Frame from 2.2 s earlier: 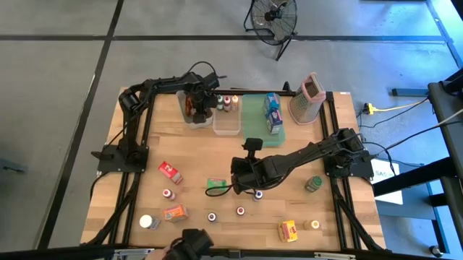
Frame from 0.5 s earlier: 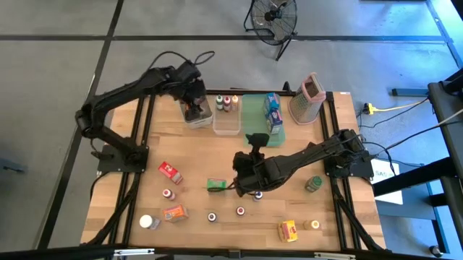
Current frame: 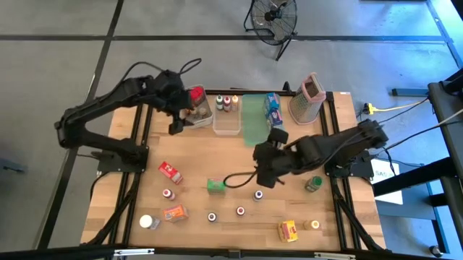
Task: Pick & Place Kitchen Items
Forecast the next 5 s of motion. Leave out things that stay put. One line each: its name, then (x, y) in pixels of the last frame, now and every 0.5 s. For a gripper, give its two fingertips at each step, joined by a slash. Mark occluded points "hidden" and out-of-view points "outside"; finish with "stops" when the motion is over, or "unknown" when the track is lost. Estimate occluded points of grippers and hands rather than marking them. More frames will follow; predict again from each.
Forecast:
robot's left gripper: (194, 111)/(194, 124) (193, 119)/(191, 134) (196, 123)/(193, 138) (197, 123)/(194, 139) (200, 124)/(197, 140) (201, 124)/(198, 139) (201, 124)/(199, 139) (201, 124)/(199, 139) (201, 124)/(199, 139) (201, 124)/(198, 140) (197, 130)/(194, 144)
robot's right gripper: (255, 168)/(261, 147) (256, 179)/(261, 157) (263, 191)/(267, 171) (260, 198)/(262, 178) (259, 201)/(261, 182) (258, 202)/(260, 184) (257, 205)/(257, 186) (256, 203)/(257, 188) (256, 200)/(256, 192) (254, 197)/(255, 190) (241, 156)/(244, 150)

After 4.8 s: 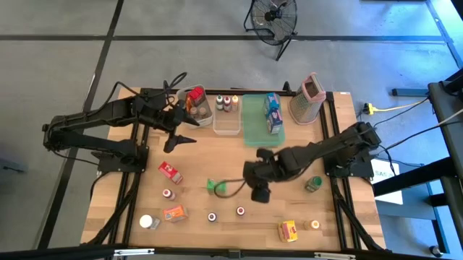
robot's left gripper: (200, 126)/(197, 141) (190, 135)/(186, 150) (191, 138)/(187, 154) stops
robot's right gripper: (251, 180)/(252, 173) (233, 126)/(237, 120) (227, 112)/(232, 108) (230, 109)/(235, 105) (232, 109)/(236, 105) (231, 111)/(235, 107) (232, 113)/(236, 109) (230, 114)/(235, 109) (229, 115)/(236, 108) (226, 118)/(233, 109) (230, 147)/(233, 134)

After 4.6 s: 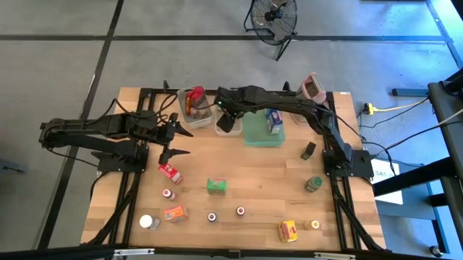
green box: (216, 186) (216, 186) (216, 186) (216, 186) (216, 186) (216, 186) (216, 186) (216, 186) (217, 185) (218, 183) (221, 178)
robot's right gripper: (227, 120)/(234, 110) (231, 156)/(232, 143) (221, 179)/(218, 166) (220, 188)/(217, 175) (218, 188)/(216, 174) (217, 191)/(216, 178) (216, 189)/(217, 173) (217, 189)/(217, 172) (217, 192)/(217, 177) (217, 189)/(217, 180) (229, 176)/(229, 171)

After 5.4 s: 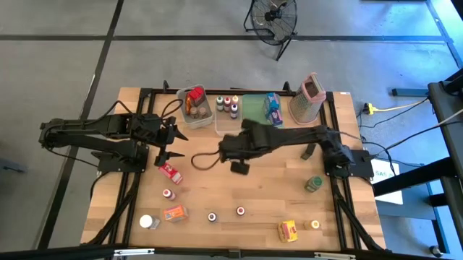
robot's right gripper: (239, 146)/(240, 141) (248, 102)/(251, 100) (251, 101)/(254, 99) (247, 101)/(251, 100) (246, 100)/(250, 98) (246, 102)/(250, 101) (244, 103)/(250, 101) (242, 103)/(250, 100) (239, 106)/(247, 102) (231, 128)/(235, 120) (239, 167)/(239, 156)

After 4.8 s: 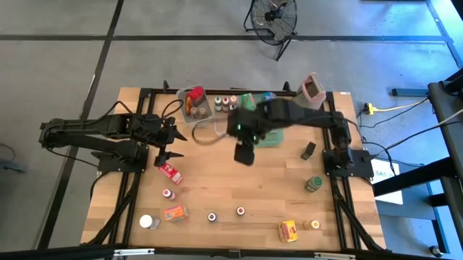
robot's right gripper: (236, 152)/(238, 142) (236, 182)/(237, 170) (240, 198)/(238, 182) (241, 214)/(237, 198) (241, 216)/(238, 201) (241, 219)/(239, 204) stops

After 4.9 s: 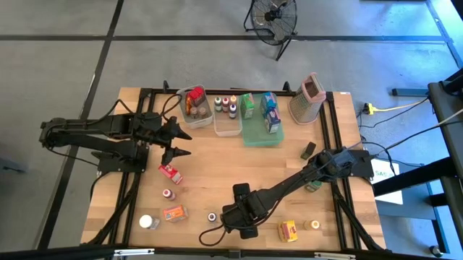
robot's left gripper: (192, 140)/(191, 153) (192, 140)/(191, 153) (192, 140)/(191, 153) (192, 140)/(191, 153) (191, 136)/(191, 150) (191, 124)/(191, 139) (186, 119)/(187, 133) (186, 125)/(186, 138) stops
robot's right gripper: (241, 217)/(239, 205) (241, 217)/(239, 205) (241, 215)/(239, 207) (241, 214)/(240, 207) (249, 201)/(249, 193) (239, 164)/(240, 158) (237, 134)/(238, 127) (231, 112)/(233, 106) (232, 114)/(233, 109) (233, 116)/(235, 111) (233, 118)/(236, 109)

